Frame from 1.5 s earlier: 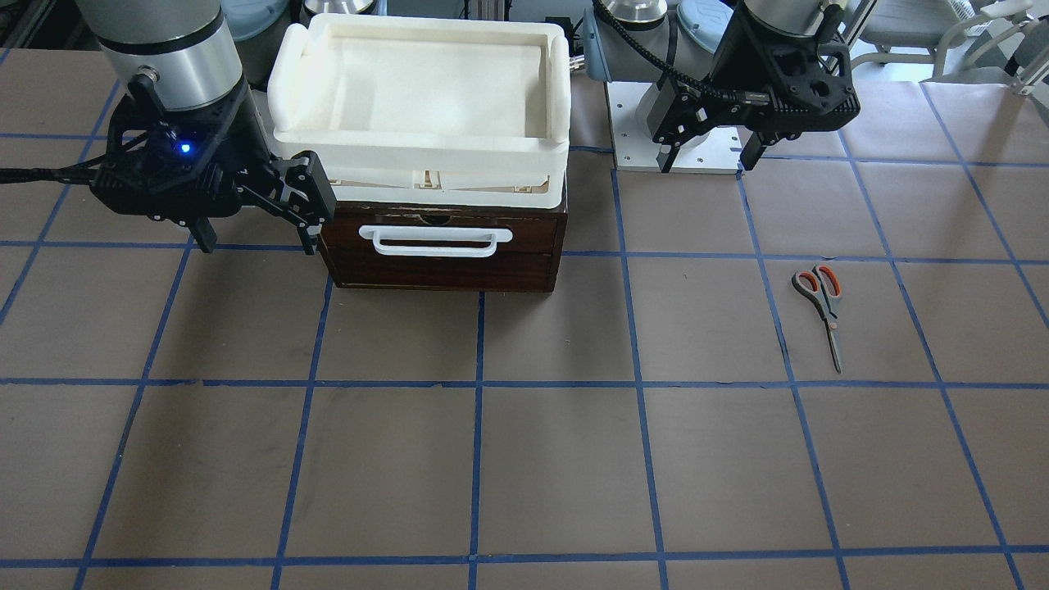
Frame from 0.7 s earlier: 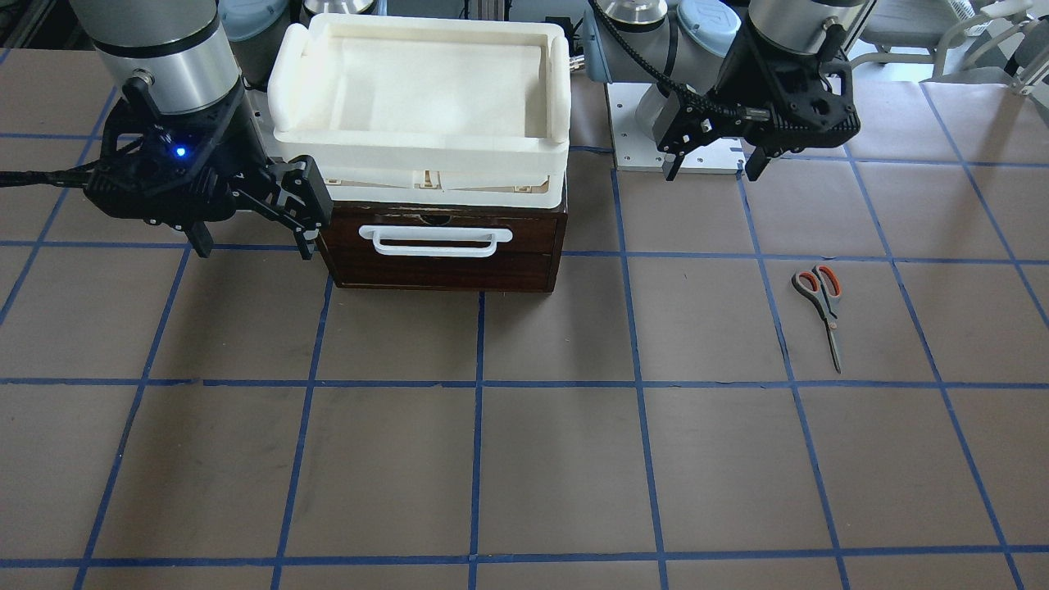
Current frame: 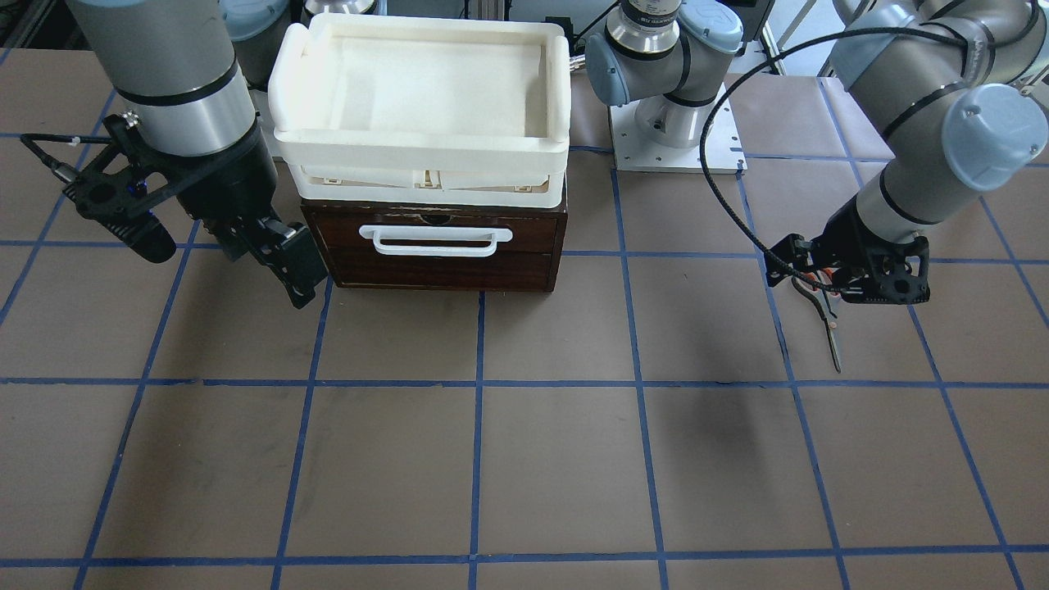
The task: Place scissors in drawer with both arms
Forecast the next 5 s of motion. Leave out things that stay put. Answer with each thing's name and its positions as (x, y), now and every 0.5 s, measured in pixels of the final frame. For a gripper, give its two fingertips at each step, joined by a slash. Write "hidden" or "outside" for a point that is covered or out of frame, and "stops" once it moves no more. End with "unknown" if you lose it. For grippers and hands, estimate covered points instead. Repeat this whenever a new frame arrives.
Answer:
orange-handled scissors: (823, 310) (823, 310) (823, 310) (823, 310) (823, 310) (823, 310) (823, 310) (831, 311) (839, 312) (840, 288) (831, 228)
robot's left gripper: (828, 280)/(767, 279) (857, 299)/(809, 303) (860, 321)/(818, 321) (851, 319)/(811, 317) (849, 313)/(810, 311) (846, 312)/(810, 311) (843, 313)/(808, 313) (833, 315)/(816, 314) (838, 316)/(822, 316) (867, 310)/(850, 308) (901, 236)/(880, 228)
robot's right gripper: (305, 300)/(242, 258) (359, 323)/(329, 262) (409, 322)/(395, 259) (425, 320)/(418, 257) (434, 314)/(431, 251) (432, 309)/(430, 246) (436, 310)/(433, 249) stops

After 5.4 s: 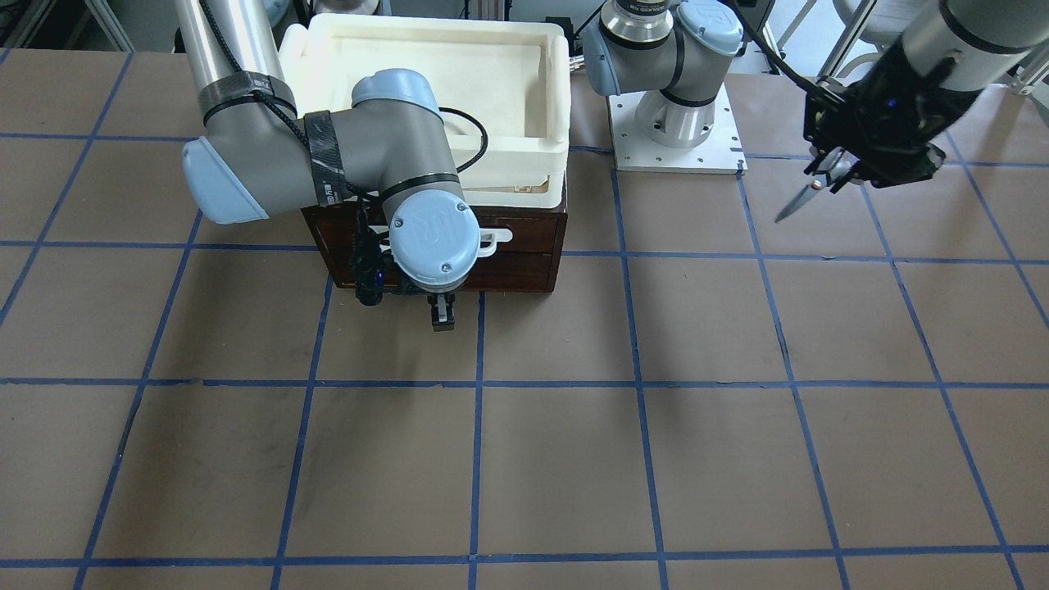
orange-handled scissors: (823, 180) (810, 188) (798, 195) stops
wooden drawer with white handle: (439, 200) (438, 207) (438, 214) (436, 224) (435, 234) (434, 245) (433, 257) (432, 264) (430, 272) (428, 280) (428, 286)
robot's left gripper: (832, 189)/(811, 174) (776, 196)/(763, 175) (792, 208)/(781, 187) stops
robot's right gripper: (442, 307)/(438, 247) (446, 319)/(440, 259) (451, 334)/(441, 275) (455, 349)/(442, 289) (459, 369)/(445, 308) (454, 382)/(438, 320) (448, 399)/(432, 336) (449, 408)/(432, 345) (452, 417)/(432, 354) (447, 429)/(426, 364) (446, 438)/(426, 373)

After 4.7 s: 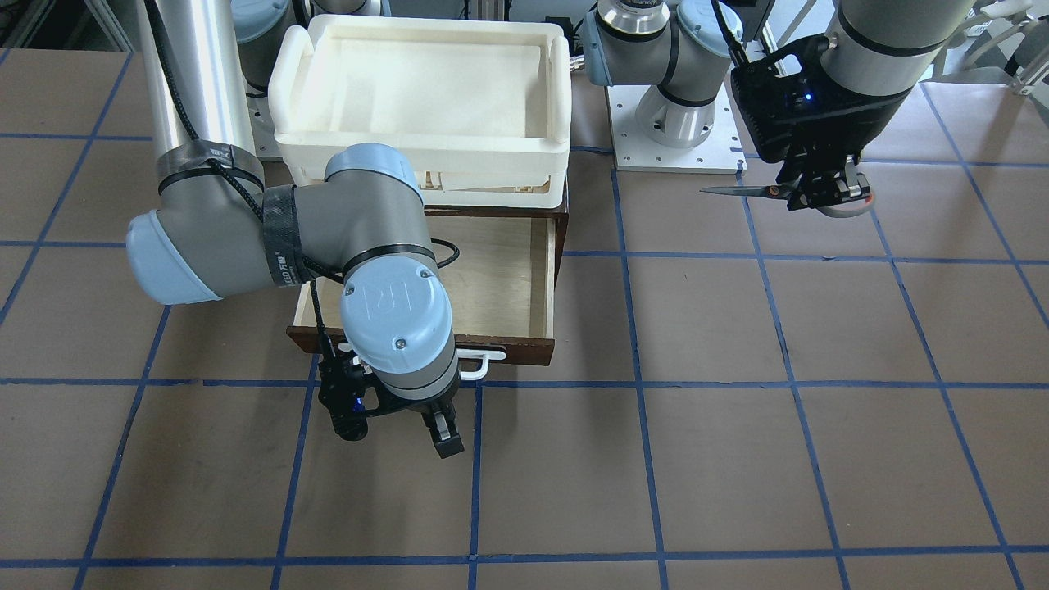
orange-handled scissors: (798, 195) (798, 195) (796, 196) (756, 215) (693, 238) (609, 245) (526, 251) (467, 258) (453, 264) (452, 273) (452, 283)
robot's left gripper: (794, 207)/(784, 185) (794, 207)/(784, 185) (794, 207)/(784, 185) (779, 217)/(770, 195) (680, 255)/(675, 233) (555, 277)/(553, 256) (489, 274)/(489, 254) (457, 270)/(458, 250) (446, 275)/(447, 255) (441, 277)/(443, 249) (438, 283)/(439, 223)
robot's right gripper: (446, 433)/(426, 369) (447, 441)/(426, 377) (439, 415)/(417, 348) (388, 364)/(335, 309) (322, 355)/(242, 325) (291, 340)/(197, 329) (263, 327)/(164, 325) (268, 328)/(172, 327) stops

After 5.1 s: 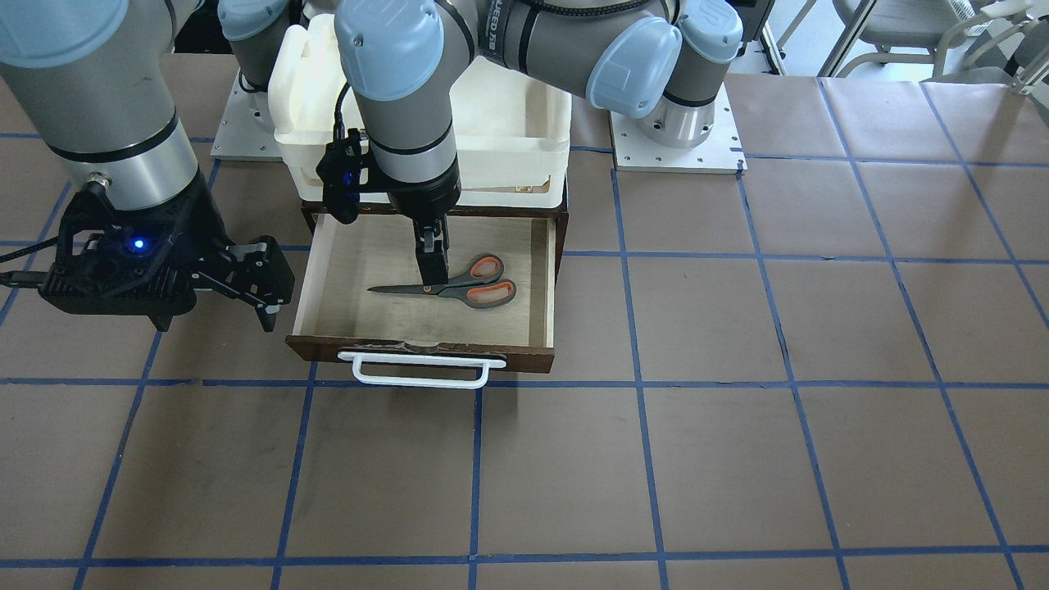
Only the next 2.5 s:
robot's left gripper: (442, 282)/(437, 221) (524, 272)/(481, 219) (629, 230)/(546, 212) (726, 174)/(639, 170) (746, 158)/(661, 156) (743, 180)/(657, 177)
robot's right gripper: (269, 325)/(173, 324) (283, 284)/(192, 275) (306, 263)/(219, 254) stops

